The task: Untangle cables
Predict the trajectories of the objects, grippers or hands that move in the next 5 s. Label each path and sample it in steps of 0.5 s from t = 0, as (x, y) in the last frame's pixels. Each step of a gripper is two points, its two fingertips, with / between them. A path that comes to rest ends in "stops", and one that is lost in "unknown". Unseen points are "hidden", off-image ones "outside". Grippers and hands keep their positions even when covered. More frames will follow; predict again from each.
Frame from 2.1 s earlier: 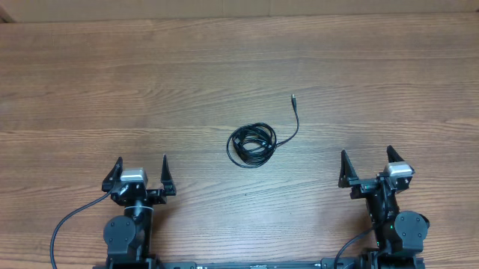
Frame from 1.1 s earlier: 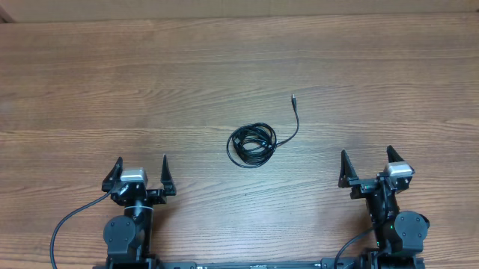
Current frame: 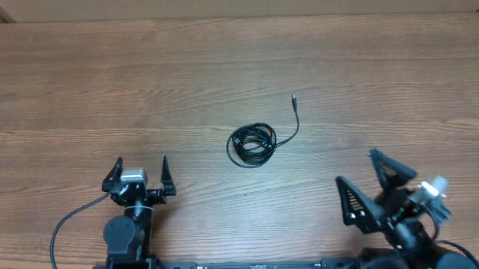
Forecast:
black cable with silver plugs: (252, 145) (252, 145) (252, 145) (252, 145) (252, 145) (252, 145) (252, 145) (251, 143) (244, 105) (244, 88) (247, 92)
black USB cable: (253, 143) (253, 143) (253, 143) (253, 143) (253, 143) (253, 143) (253, 143) (252, 143) (250, 123) (254, 162) (255, 139)
thin black cable: (260, 139) (260, 139) (260, 139) (260, 139) (260, 139) (260, 139) (260, 139) (259, 140) (258, 121) (255, 137) (240, 139)
robot's right gripper: (344, 175)/(375, 151) (374, 145)/(420, 142) (336, 126)/(363, 119) (312, 107)/(335, 116) (266, 141)/(300, 146) (249, 136)/(274, 145) (246, 138)/(264, 146) (261, 141)/(261, 141) (240, 72)/(240, 72) (260, 21)/(260, 21) (279, 15)/(279, 15)

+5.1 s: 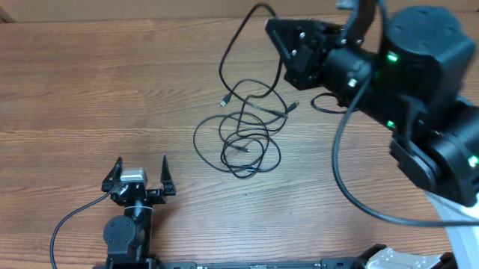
black cable with silver plugs: (248, 93) (243, 113) (237, 104) (233, 86) (233, 85) (234, 84) (241, 83) (249, 82) (243, 86) (236, 90) (243, 87)
robot's left gripper: (123, 159)/(163, 157) (123, 159)/(163, 157) (162, 149)/(194, 170) (170, 161)/(203, 186) (181, 168)/(209, 171) (197, 178)/(223, 178) (221, 176)/(248, 188) (232, 129)/(260, 151) (240, 100)/(271, 124) (245, 91)/(272, 111) (250, 96)/(272, 114)
robot's right gripper: (273, 29)/(273, 29) (258, 76)/(258, 76) (252, 51)/(252, 51) (249, 19)/(249, 19) (244, 12)/(244, 12) (244, 4)/(244, 4) outside outside (258, 3)/(258, 3) (252, 9)/(252, 9) outside

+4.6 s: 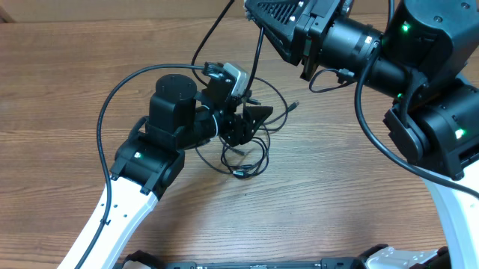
black cable with silver plugs: (235, 90) (245, 87) (252, 85) (257, 86) (261, 87) (255, 104) (227, 84) (225, 57) (209, 40) (144, 49) (84, 67)
robot's left gripper: (251, 95)/(269, 110) (250, 96)/(273, 114) (260, 100)/(275, 115) (268, 109)/(270, 110) (271, 111)/(271, 111) (260, 108)/(260, 108) (239, 56)/(239, 56) outside outside outside (49, 91)/(73, 67)
robot's right gripper: (252, 9)/(252, 9) outside outside outside outside (354, 21)/(370, 53) (344, 78)/(379, 110) stops

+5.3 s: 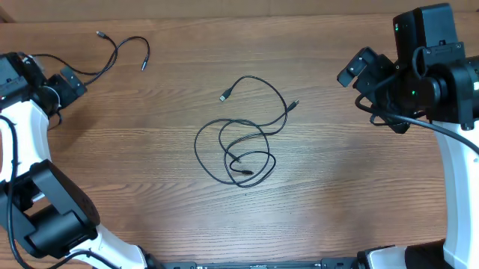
black USB cable: (253, 135) (253, 135) (253, 135) (253, 135) (252, 133) (258, 93) (213, 69) (191, 101) (225, 60) (225, 95) (215, 97)
thin black cable: (237, 144) (237, 144) (237, 144) (237, 144) (237, 144) (239, 127) (226, 112) (221, 129) (225, 126) (225, 153) (225, 155)
robot's left gripper: (50, 106)/(79, 84) (70, 128)/(96, 106) (180, 123)/(200, 115) (237, 148)/(259, 162) (251, 162)/(251, 162) (245, 86)/(245, 86) (195, 39)/(195, 39) (158, 75)/(158, 75) (212, 29)/(212, 29) (181, 63)/(181, 63) (170, 53)/(170, 53)

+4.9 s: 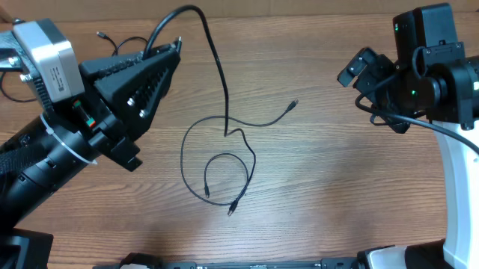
black USB cable: (219, 101) (200, 82) (189, 82) (177, 86) (171, 88) (171, 87) (195, 120) (225, 134) (219, 131) (221, 133) (217, 136)
robot's left gripper: (173, 56)/(174, 56) (150, 39)/(151, 39) (134, 36)/(135, 36) (118, 39)/(118, 39) (113, 38)/(114, 38) (114, 43)/(114, 43) (71, 78)/(104, 59) (146, 87)/(190, 94) (179, 97)/(211, 114) (198, 96)/(212, 105) (205, 97)/(211, 102)
robot's right gripper: (343, 78)/(379, 109) (325, 74)/(362, 102) (278, 91)/(319, 95) (206, 133)/(238, 111) (169, 134)/(197, 104) (181, 109)/(181, 109) (183, 108)/(183, 108) (213, 74)/(213, 74) (208, 63)/(208, 63) (205, 69)/(205, 69) (203, 72)/(203, 72)

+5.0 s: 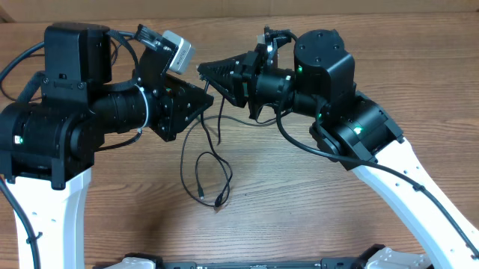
black USB cable: (217, 136) (216, 134) (216, 131) (219, 88) (234, 71) (138, 67) (124, 96) (89, 132) (73, 145) stops
robot's left gripper: (205, 97)/(211, 102) (210, 101)/(210, 101) (207, 99)/(208, 99) (206, 54)/(207, 54) (197, 7)/(197, 7) (116, 14)/(116, 14) (70, 54)/(70, 54) (4, 116)/(4, 116) outside (47, 147)/(58, 123) (98, 137)/(119, 114)
robot's right gripper: (203, 72)/(203, 72) (202, 73)/(202, 73) (225, 55)/(241, 90) (317, 91)/(344, 124) (321, 92)/(348, 126) stops

